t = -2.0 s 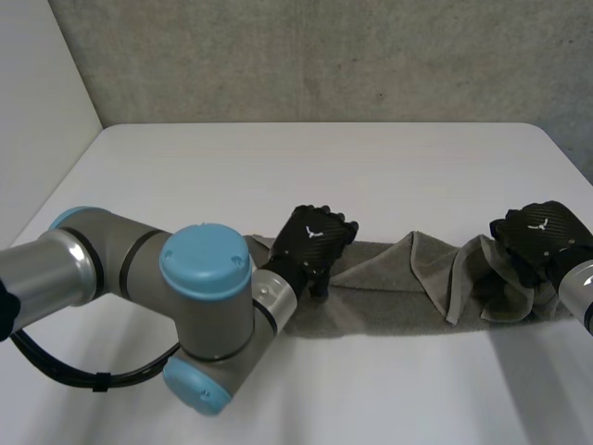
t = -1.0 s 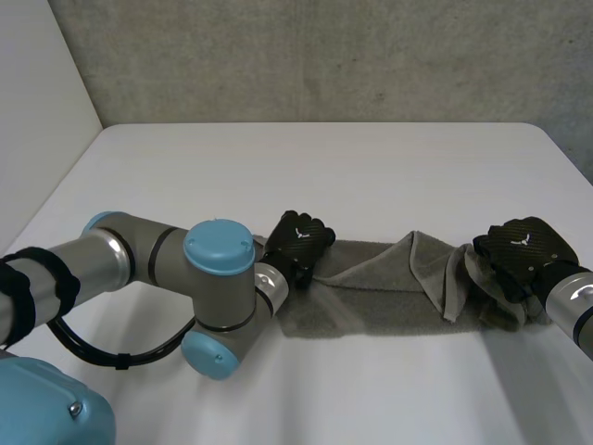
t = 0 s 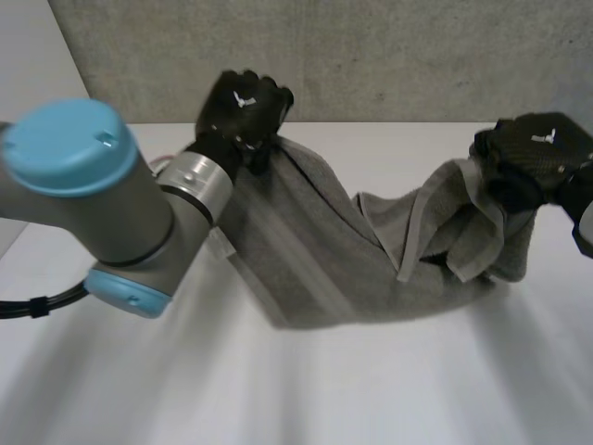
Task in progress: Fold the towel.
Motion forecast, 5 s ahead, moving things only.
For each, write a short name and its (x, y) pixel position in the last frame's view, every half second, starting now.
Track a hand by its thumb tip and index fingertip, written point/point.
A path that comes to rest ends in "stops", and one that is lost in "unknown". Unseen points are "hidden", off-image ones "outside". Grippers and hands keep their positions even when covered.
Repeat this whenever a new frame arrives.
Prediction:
grey towel: (363, 245) (317, 164) (298, 145) (320, 216) (330, 244) (331, 244) (332, 244) (331, 243) (328, 242) (334, 246) (335, 247)
left black-gloved robot hand: (258, 171)/(276, 135) (190, 109)/(204, 75) (166, 121)/(181, 88) (211, 242)/(230, 211) (226, 289)/(247, 259) (221, 286)/(241, 258) (219, 285)/(238, 257) (219, 285)/(238, 257) (218, 286)/(236, 258) (208, 282)/(225, 254) (208, 283)/(224, 255)
right black-gloved robot hand: (500, 204)/(479, 167) (455, 147)/(433, 110) (434, 144)/(404, 99) (448, 222)/(399, 156) (446, 277)/(393, 213) (433, 317)/(386, 269) (422, 324)/(379, 286) (427, 312)/(390, 276) (468, 264)/(443, 231) (480, 250)/(452, 219) (397, 299)/(374, 243)

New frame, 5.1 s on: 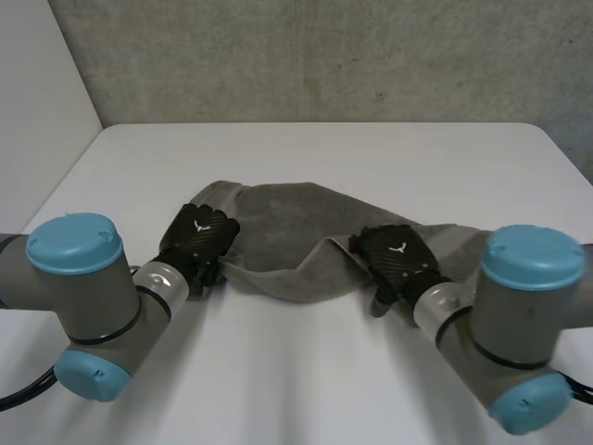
grey towel: (335, 247) (334, 246) (332, 245) (340, 237) (359, 216) (324, 206) (301, 97) (311, 220) (313, 217) (314, 208) (320, 238)
left black-gloved robot hand: (208, 283)/(224, 256) (209, 285)/(226, 258) (211, 285)/(227, 258) (205, 273)/(221, 247) (167, 208)/(182, 179) (149, 170)/(164, 142) (127, 79)/(142, 48) (161, 255)/(177, 230) (153, 256)/(170, 230) (138, 241)/(155, 214) (107, 244)/(127, 211)
right black-gloved robot hand: (376, 312)/(354, 249) (383, 282)/(366, 242) (428, 269)/(409, 239) (482, 254)/(461, 221) (494, 210)/(466, 174) (482, 214)/(447, 184) (463, 100)/(437, 63) (438, 271)/(411, 245) (468, 283)/(444, 251) (509, 257)/(477, 223) (550, 261)/(515, 224)

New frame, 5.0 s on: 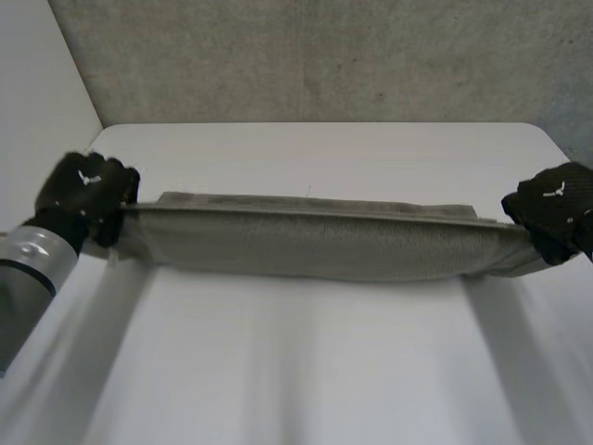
grey towel: (320, 238) (317, 256) (313, 249) (322, 238) (323, 233) (322, 233) (337, 234) (356, 236) (352, 239) (332, 244) (317, 247)
left black-gloved robot hand: (107, 244)/(127, 211) (122, 286)/(145, 254) (140, 235)/(159, 205) (176, 214)/(192, 189) (185, 215)/(201, 179) (184, 206)/(199, 130) (178, 229)/(197, 142) (172, 262)/(195, 172) (179, 268)/(202, 176) (196, 256)/(217, 163) (210, 248)/(231, 154)
right black-gloved robot hand: (550, 261)/(515, 224) (538, 280)/(503, 247) (498, 236)/(468, 208) (464, 209)/(445, 182) (453, 208)/(435, 173) (471, 213)/(441, 151) (504, 226)/(474, 170) (539, 241)/(512, 200) (507, 245)/(477, 199) (430, 241)/(394, 178) (374, 243)/(335, 172)

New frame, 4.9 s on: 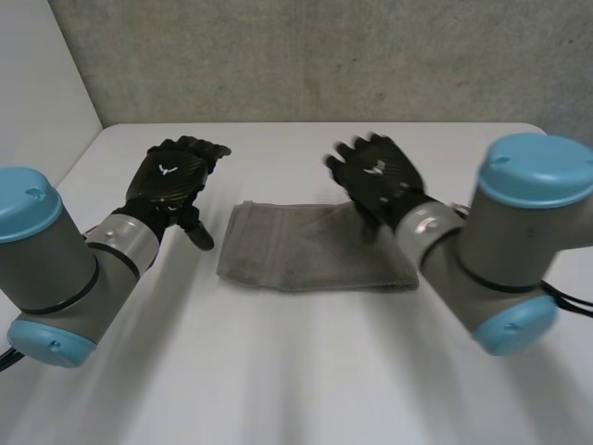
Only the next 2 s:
grey towel: (317, 248) (317, 246) (319, 247) (329, 259) (339, 271)
left black-gloved robot hand: (208, 247)/(229, 152) (216, 253)/(238, 160) (226, 255)/(248, 163) (241, 239)/(259, 143) (257, 222)/(270, 124)
right black-gloved robot hand: (369, 238)/(327, 161) (396, 264)/(366, 213) (414, 283)/(391, 250) (393, 277)/(361, 228) (373, 270)/(331, 206)

